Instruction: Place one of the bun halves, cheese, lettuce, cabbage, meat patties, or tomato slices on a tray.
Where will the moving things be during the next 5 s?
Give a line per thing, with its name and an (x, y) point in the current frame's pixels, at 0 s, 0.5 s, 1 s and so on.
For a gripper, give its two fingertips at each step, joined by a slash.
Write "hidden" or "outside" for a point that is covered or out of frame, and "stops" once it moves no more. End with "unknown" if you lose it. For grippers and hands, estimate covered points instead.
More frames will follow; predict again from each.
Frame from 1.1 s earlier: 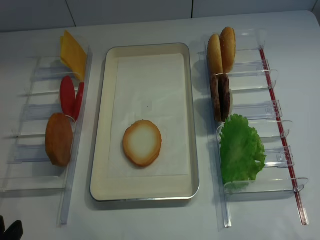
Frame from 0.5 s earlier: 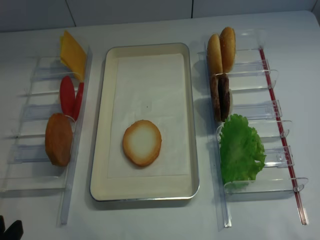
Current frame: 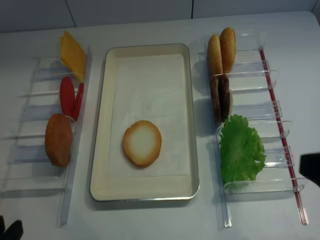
green lettuce leaf: (240, 149) (240, 149) (240, 149) (226, 142) (186, 123) (151, 128) (131, 141) (140, 140) (141, 140) stops
right gripper: (301, 172)/(302, 157) (257, 158)/(260, 141) (237, 151)/(237, 135) (221, 143)/(216, 129) (188, 124)/(182, 114) (156, 128)/(149, 117) (137, 136)/(130, 127) (148, 137)/(141, 127) (152, 135)/(143, 124) (162, 124)/(153, 112) (172, 113)/(162, 101)

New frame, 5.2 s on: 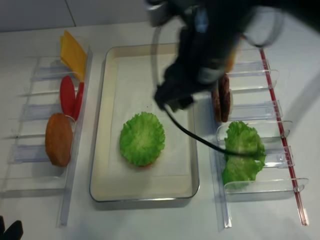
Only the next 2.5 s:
right gripper: (175, 110)/(165, 97) (298, 177)/(290, 161) outside outside outside outside

